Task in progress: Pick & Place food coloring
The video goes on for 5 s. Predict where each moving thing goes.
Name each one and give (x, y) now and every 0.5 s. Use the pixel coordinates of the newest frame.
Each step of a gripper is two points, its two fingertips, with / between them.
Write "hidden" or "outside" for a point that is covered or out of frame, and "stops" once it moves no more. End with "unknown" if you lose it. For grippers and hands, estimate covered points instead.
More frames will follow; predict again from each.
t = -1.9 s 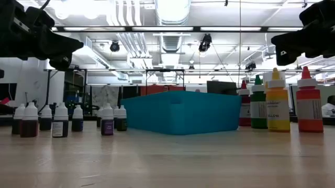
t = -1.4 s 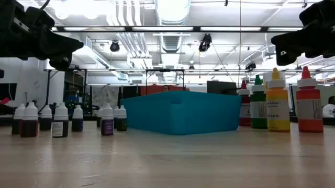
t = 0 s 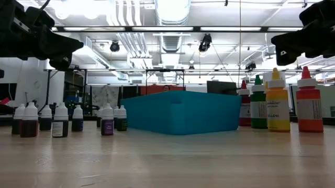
robot's right gripper: (272, 40)/(272, 40) (272, 40)/(272, 40) (272, 40)/(272, 40) (272, 40)/(272, 40) (272, 40)/(272, 40) (272, 40)/(272, 40) (272, 40)/(272, 40) (275, 9)/(275, 9) outside outside outside

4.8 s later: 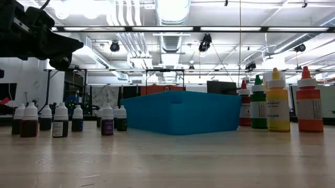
robot's right gripper: outside outside outside outside outside outside outside outside outside (267, 7)/(267, 7) (263, 24)/(263, 24)

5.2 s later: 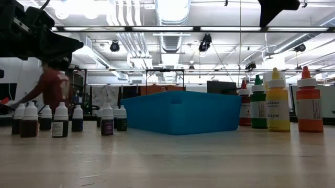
robot's right gripper: (262, 28)/(262, 28) (267, 33)/(267, 33) (270, 38)/(270, 38) (279, 52)/(277, 54) (271, 58)/(265, 61) (274, 72)/(265, 74) (274, 82)/(264, 83) (269, 83)/(260, 84) (271, 91)/(262, 92) (270, 93)/(262, 93) (268, 93)/(264, 93)

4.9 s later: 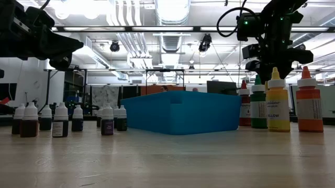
golden yellow food coloring bottle: (267, 102) (255, 86) (238, 62) (218, 53) (203, 59) (193, 65) (184, 70) (173, 74) (171, 74) (171, 76) (174, 84)
robot's right gripper: (268, 93)/(264, 93) (262, 84)/(258, 84) (240, 45)/(239, 47) (219, 41)/(219, 42) (204, 52)/(204, 53) (195, 57)/(196, 58) (186, 58)/(187, 59) (174, 62)/(174, 63) (173, 62)/(174, 63) (174, 64)/(174, 65) (175, 71)/(175, 72)

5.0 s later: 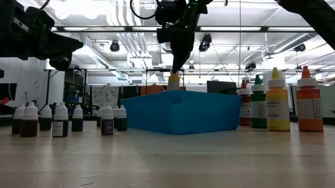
golden yellow food coloring bottle: (174, 84) (172, 86) (174, 93) (175, 97) (174, 97) (179, 96) (176, 96) (175, 96) hidden hidden hidden
robot's right gripper: (175, 71)/(175, 72) (173, 73)/(173, 74) (175, 79)/(175, 80) (176, 84)/(176, 85) (175, 84)/(175, 84) (180, 83)/(179, 84) (175, 77)/(175, 78) (174, 85)/(174, 86) (174, 88)/(174, 88) (173, 91)/(173, 91) (174, 92)/(174, 92)

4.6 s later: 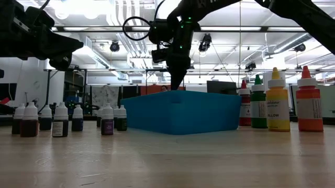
robot's right gripper: (173, 91)/(173, 91) (173, 92)/(173, 92) (172, 91)/(172, 91) (163, 84)/(163, 84) (160, 83)/(160, 83) (161, 90)/(161, 90) (162, 90)/(162, 90) (163, 91)/(162, 91) (166, 92)/(166, 92) (169, 93)/(169, 93) (171, 94)/(171, 94)

